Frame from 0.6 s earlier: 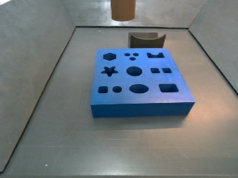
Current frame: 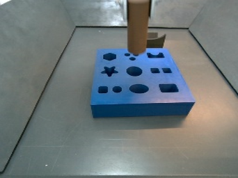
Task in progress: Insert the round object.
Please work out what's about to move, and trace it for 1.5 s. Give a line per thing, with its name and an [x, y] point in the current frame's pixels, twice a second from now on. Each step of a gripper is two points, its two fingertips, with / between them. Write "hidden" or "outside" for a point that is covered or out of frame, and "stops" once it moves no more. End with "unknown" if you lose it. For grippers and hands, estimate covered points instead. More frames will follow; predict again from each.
brown cylinder: [138, 25] [138, 46] [136, 51] [136, 53]
robot gripper: [126, 21]/[151, 19] [128, 44]/[149, 43] [126, 48]/[147, 47] [126, 50]/[147, 50]

